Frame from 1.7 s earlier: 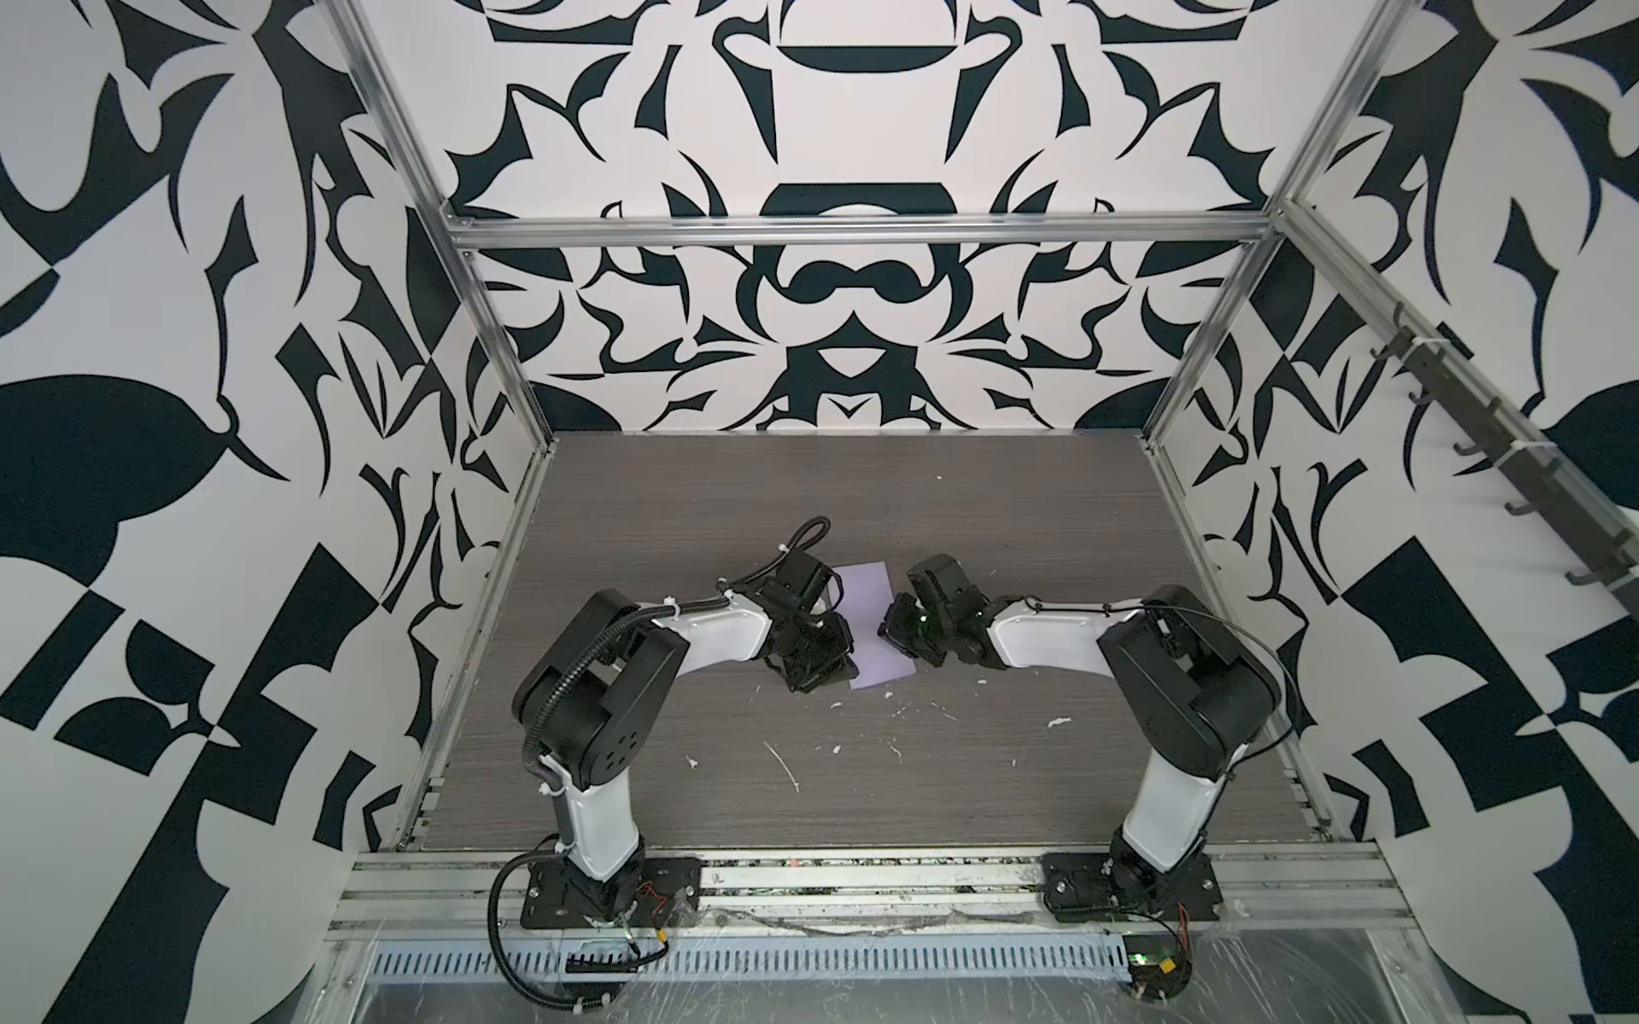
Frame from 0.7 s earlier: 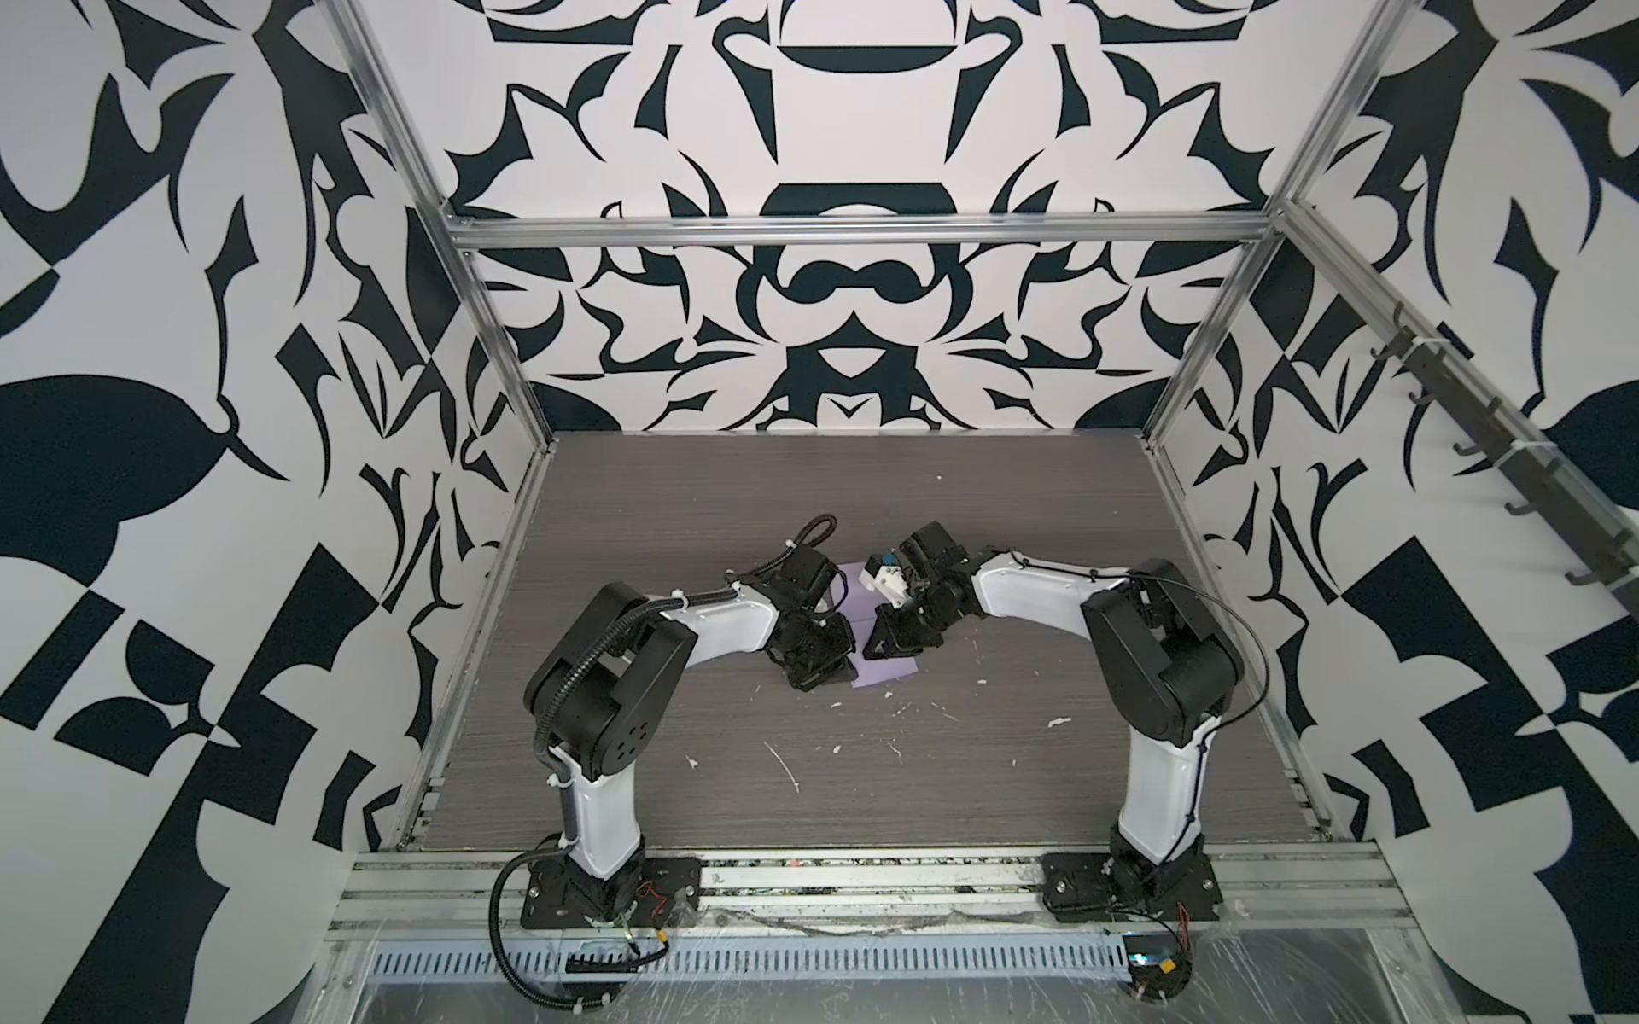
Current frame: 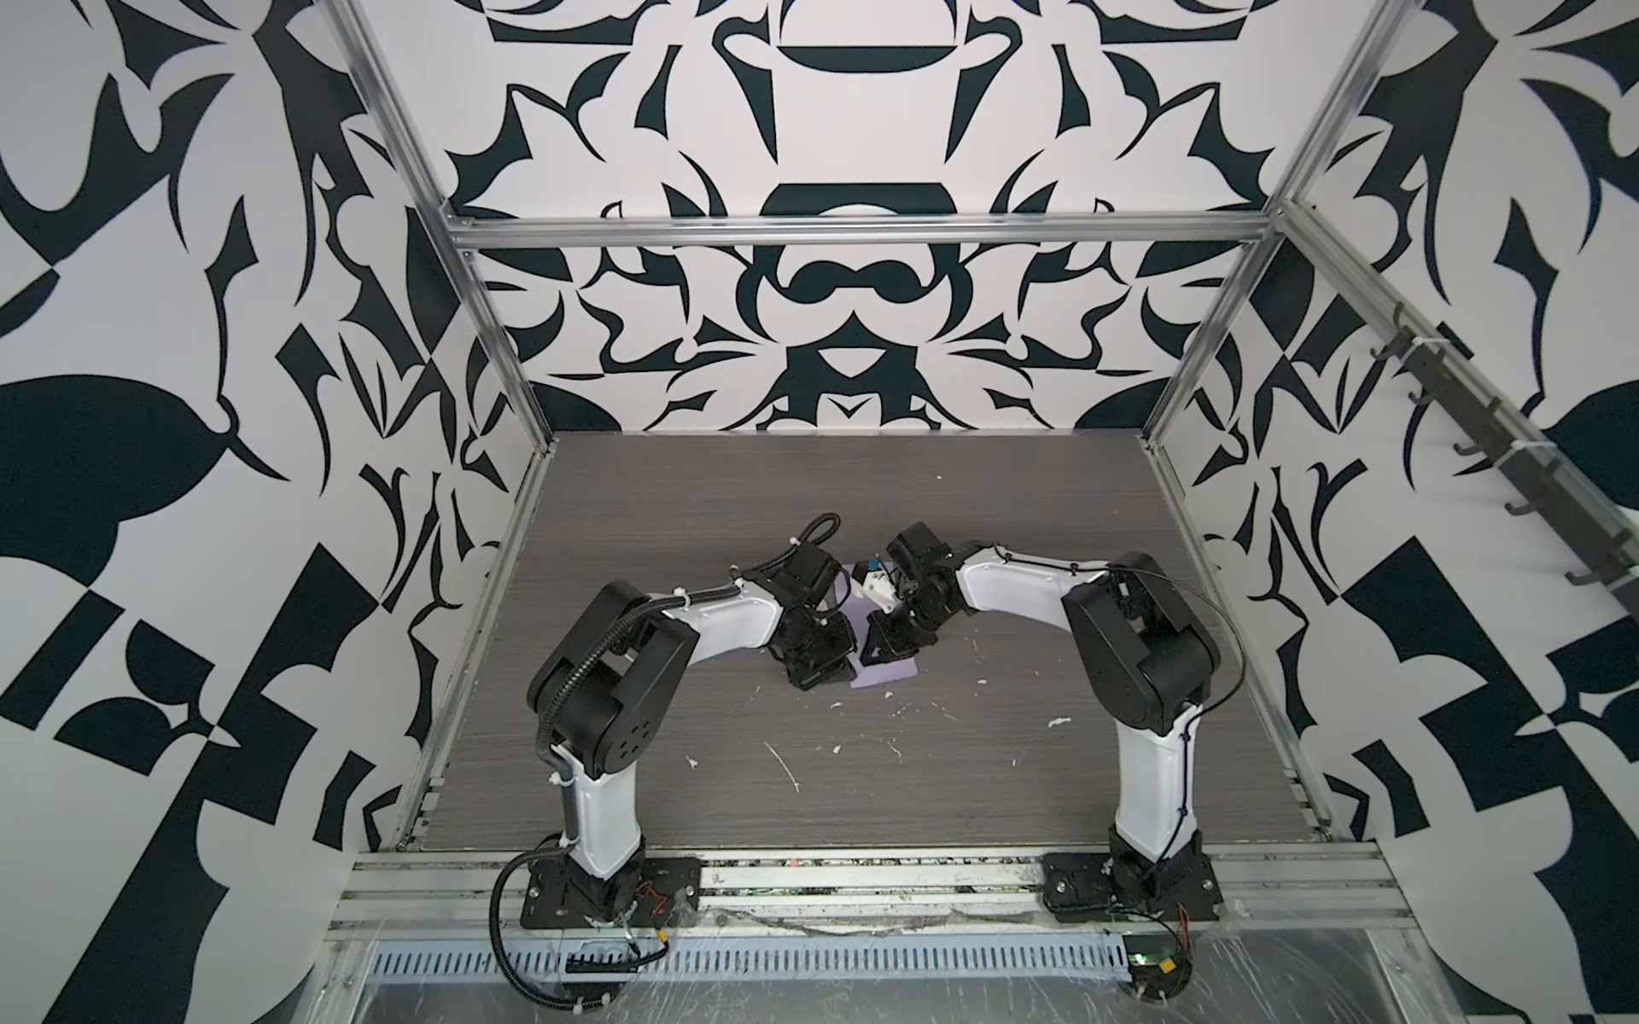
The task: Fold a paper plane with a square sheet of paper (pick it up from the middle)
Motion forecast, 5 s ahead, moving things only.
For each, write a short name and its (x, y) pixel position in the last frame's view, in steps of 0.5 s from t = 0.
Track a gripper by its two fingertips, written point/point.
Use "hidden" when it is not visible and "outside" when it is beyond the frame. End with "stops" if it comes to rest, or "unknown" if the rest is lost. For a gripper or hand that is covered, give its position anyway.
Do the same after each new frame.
lavender paper sheet: (873, 625) (875, 622) (877, 619) (878, 617) (878, 617) (878, 617) (873, 615) (866, 584) (859, 533) (857, 506) (857, 511)
robot's left gripper: (852, 675)/(852, 675) (852, 676)/(852, 675) (852, 676)/(853, 676) (866, 641)/(873, 638) (868, 617)/(871, 616) (854, 626)/(856, 625) (849, 631)/(851, 630) (815, 616)/(831, 607) (818, 567)/(841, 535) (842, 546)/(850, 535) (844, 543)/(846, 541)
robot's right gripper: (864, 661)/(864, 661) (882, 640)/(882, 640) (909, 615)/(909, 615) (912, 614)/(919, 616) (892, 620)/(907, 628) (878, 625)/(892, 634) (862, 628)/(869, 633) (861, 616)/(861, 616) (854, 532)/(854, 532) (853, 517)/(853, 517) (854, 518)/(854, 518)

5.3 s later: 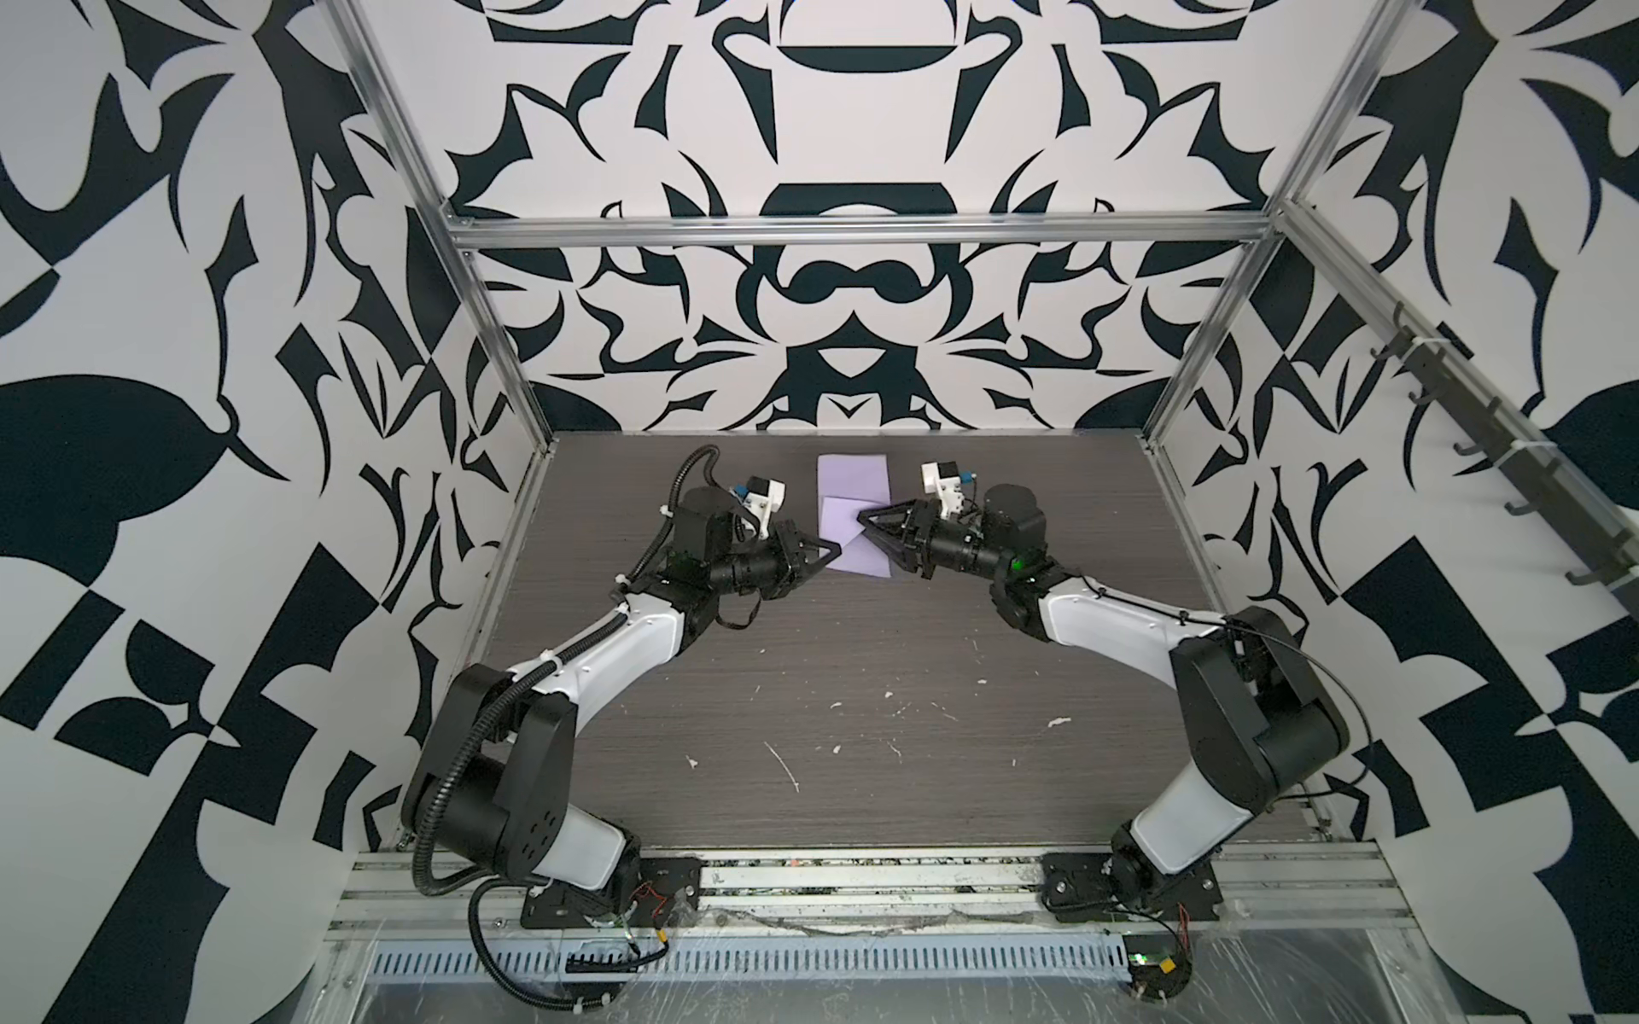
lavender paper sheet: (853, 515) hidden (732, 548) (760, 576) (773, 589) (773, 589) (776, 592) (796, 609) stops
robot's left gripper: (839, 550)/(839, 550) (736, 561)/(736, 561) (745, 603)/(745, 603) (790, 614)/(822, 622) (710, 626)/(752, 597) (739, 619)/(762, 598) (757, 583)/(759, 581) (776, 607)/(776, 607) stops
robot's right gripper: (861, 515)/(865, 527) (927, 542)/(950, 555) (960, 562)/(986, 575) (966, 574)/(992, 587) (815, 602)/(838, 605) (791, 602)/(812, 602) (806, 615)/(830, 610) (795, 675)/(815, 648) (792, 658)/(809, 632) (786, 650)/(797, 634) (785, 639)/(790, 632)

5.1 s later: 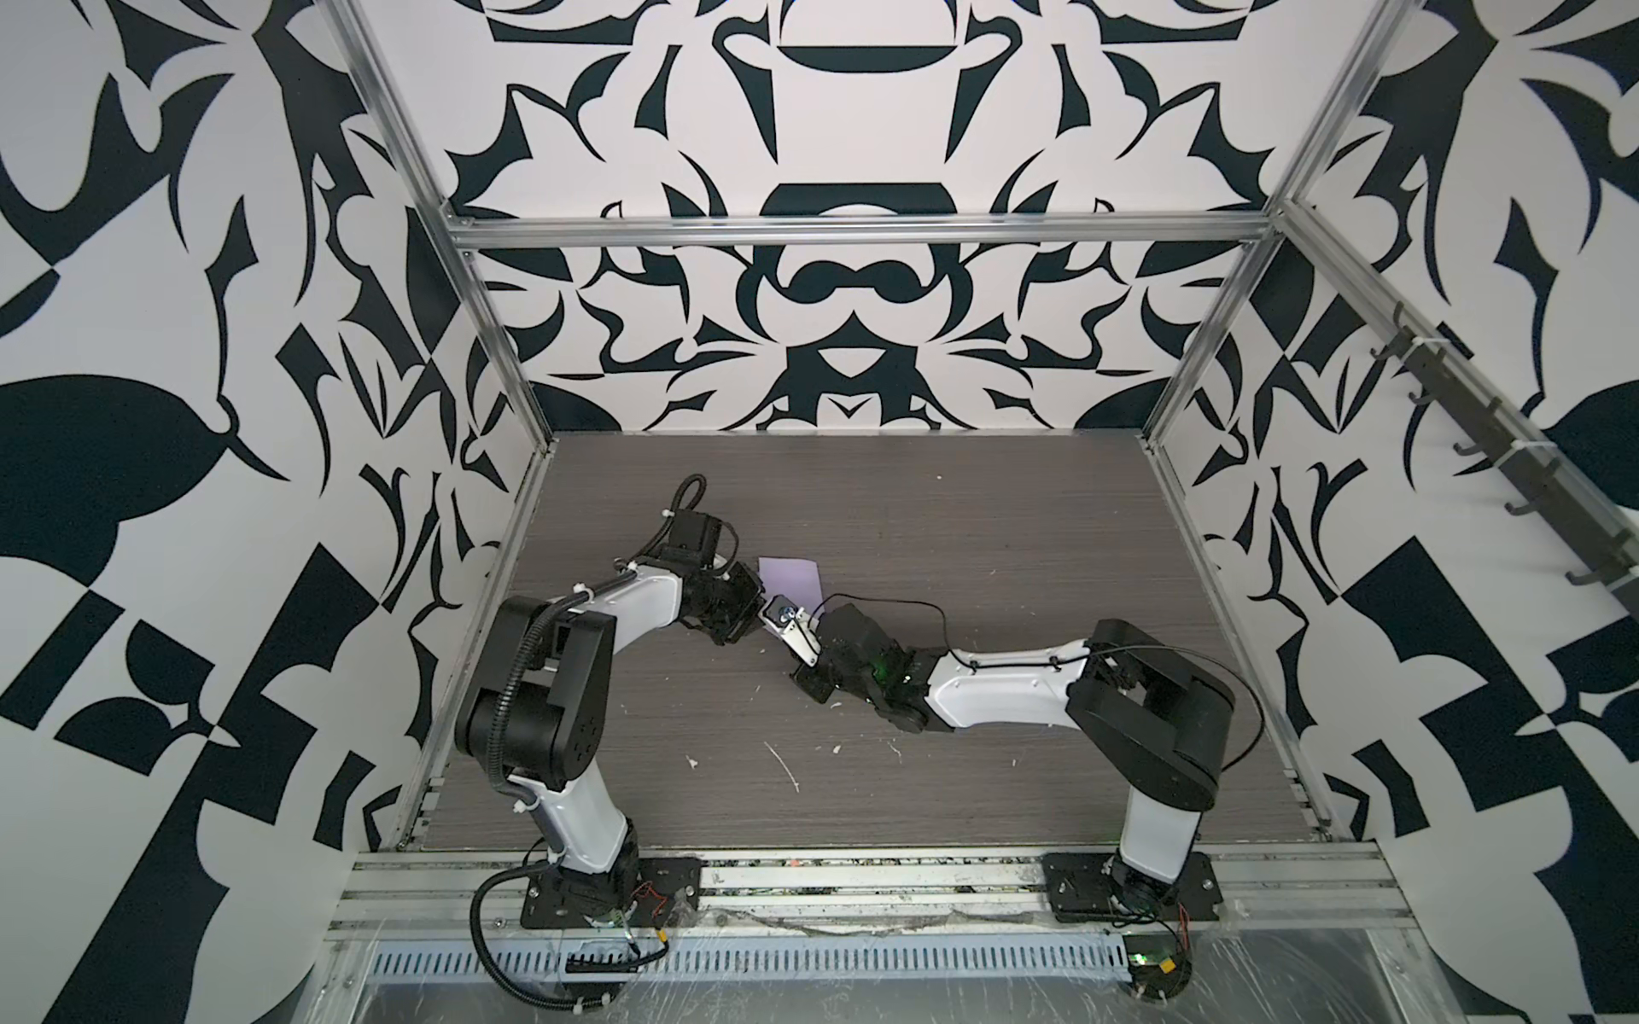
robot's left gripper: (772, 616)/(775, 611) (750, 572)/(761, 557) (788, 609)/(792, 606) (786, 628)/(787, 628) (786, 629)/(786, 629) (787, 630)/(788, 629) (788, 630)/(788, 629) (790, 628)/(790, 628) (770, 611)/(773, 609) (793, 663)/(796, 660) (802, 665)/(803, 664)
robot's right gripper: (786, 640)/(788, 637) (793, 674)/(793, 673) (800, 682)/(800, 681) (809, 678)/(809, 678) (812, 654)/(812, 654) stops

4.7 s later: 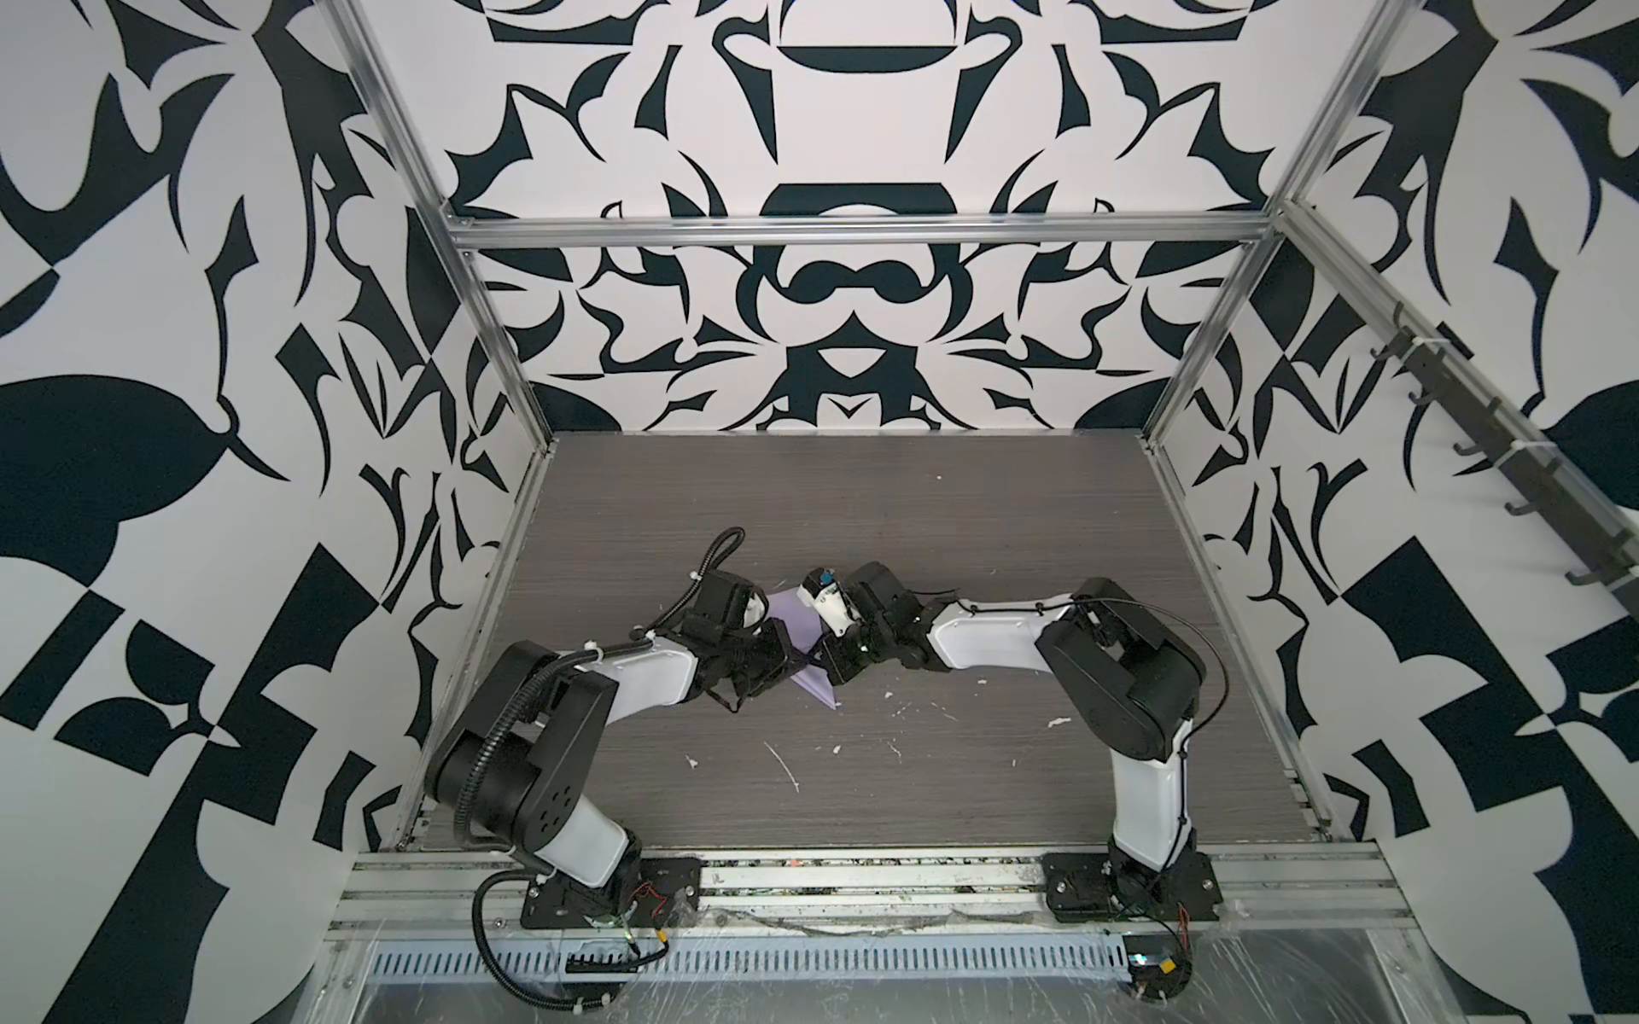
robot's right gripper: (810, 659)/(810, 659) (810, 657)/(810, 657) (813, 655)/(813, 654) (821, 618)/(827, 617) (813, 670)/(813, 670) (818, 681)/(818, 681) (853, 705)/(853, 705) (817, 673)/(817, 673) stops

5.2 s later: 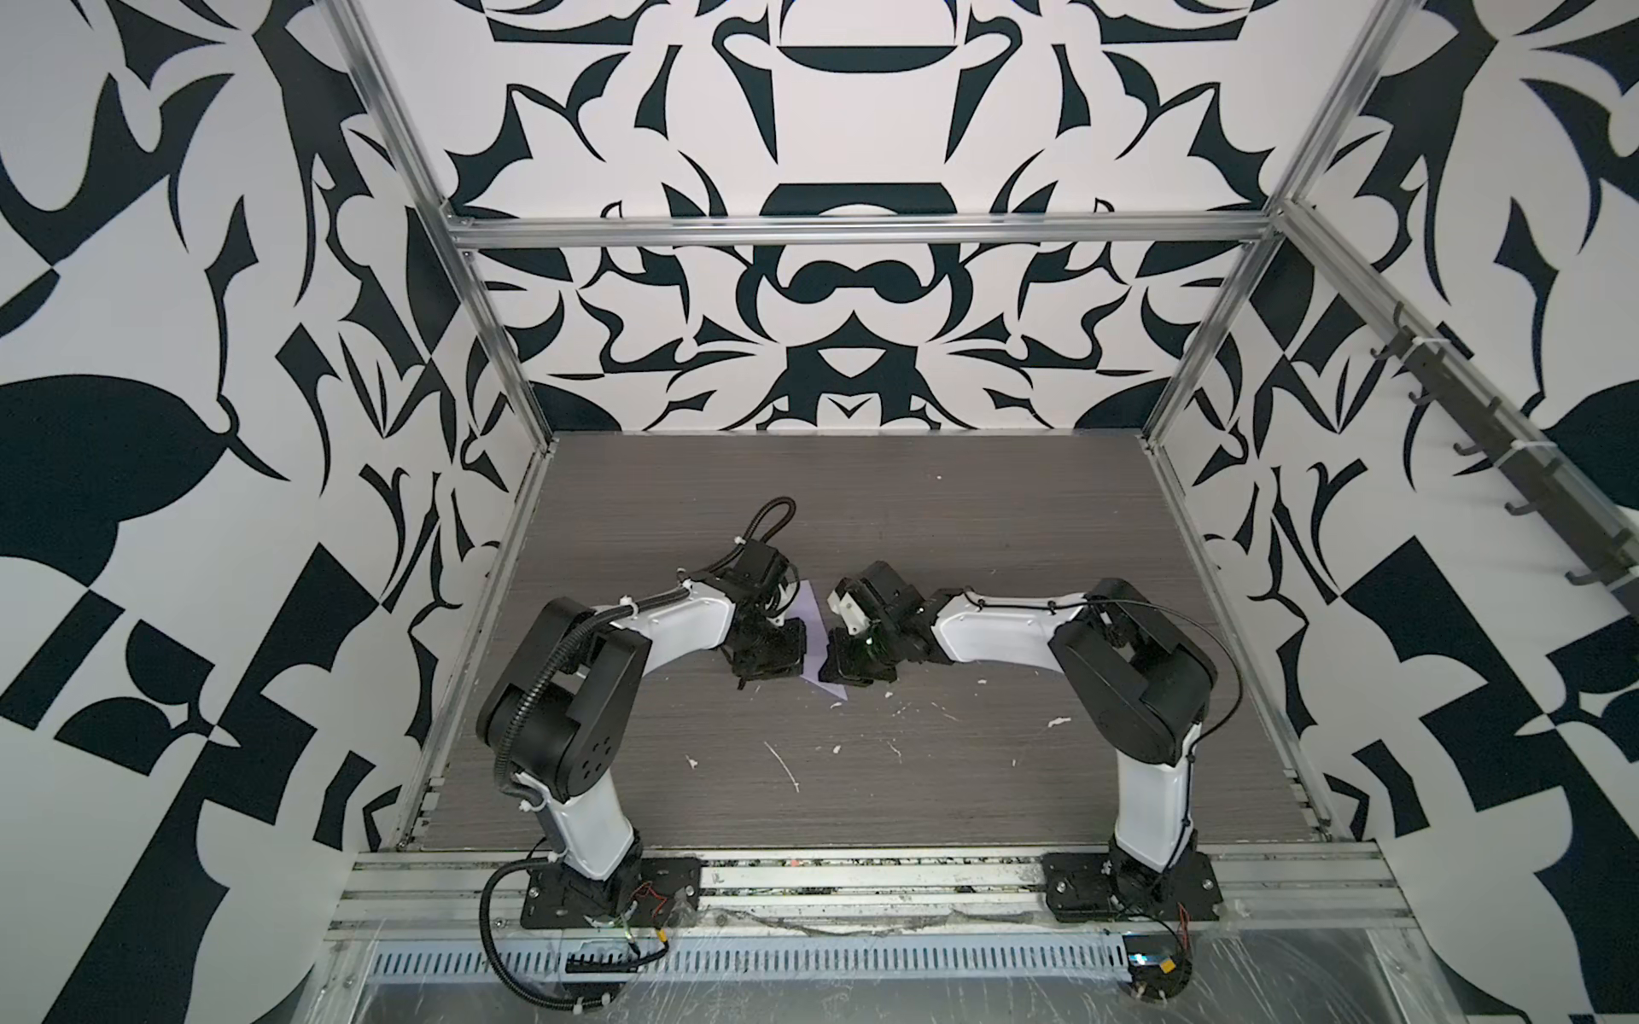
robot's left gripper: (799, 671)/(801, 670) (776, 659)/(779, 659) (750, 647)/(754, 646) (794, 646)/(794, 646) (793, 659)/(793, 659) (792, 659)/(792, 659) (791, 657)/(791, 657) (778, 615)/(803, 603) (773, 650)/(794, 632) (786, 652)/(803, 642) (798, 640)/(799, 640)
robot's right gripper: (823, 678)/(823, 678) (823, 678)/(823, 678) (823, 678)/(823, 678) (826, 677)/(826, 677) (809, 662)/(809, 662) (814, 676)/(814, 676) (850, 701)/(850, 701) (839, 654)/(853, 653) (828, 637)/(847, 633) (838, 625)/(858, 620) (846, 630)/(868, 622)

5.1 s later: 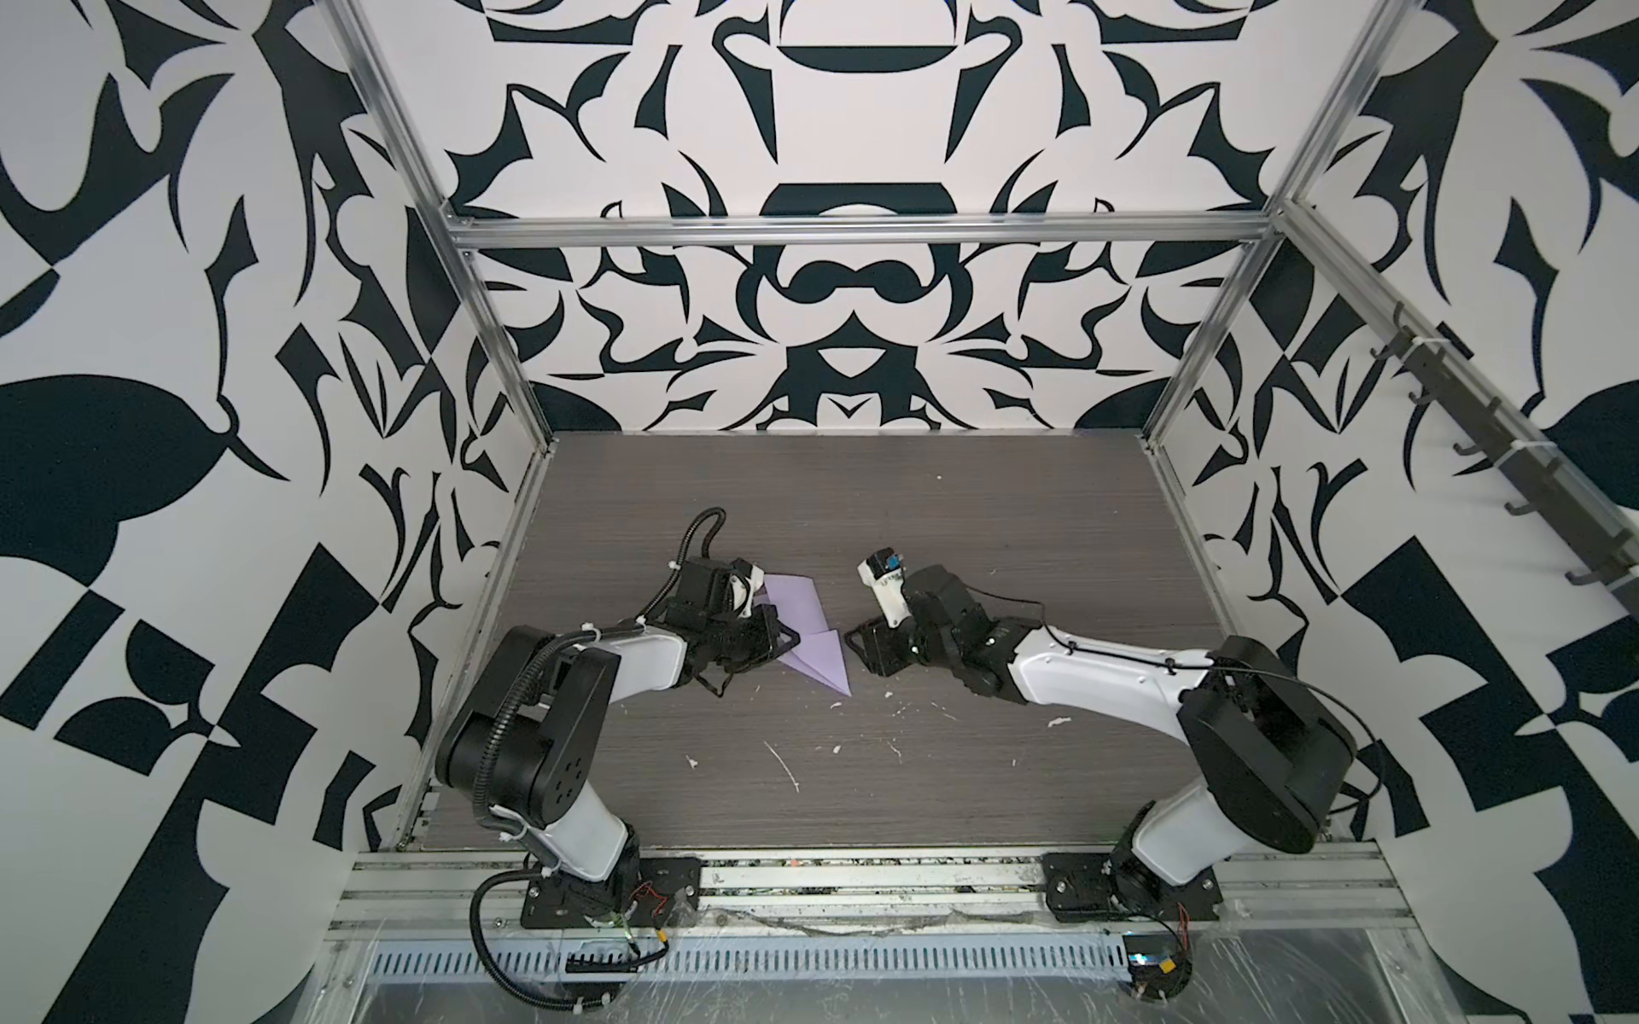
robot's left gripper: (797, 639)/(798, 639) (798, 635)/(798, 635) (796, 643)/(797, 643) (786, 642)/(800, 629) (758, 612)/(780, 588) (754, 636)/(771, 615) (776, 653)/(783, 644) (781, 660)/(785, 656) stops
robot's right gripper: (844, 639)/(867, 628) (816, 676)/(829, 658) (817, 665)/(825, 654) (823, 666)/(826, 663) (818, 673)/(819, 671) (818, 672)/(821, 669) (817, 668)/(821, 666) (812, 667)/(818, 663) (821, 660)/(825, 659) stops

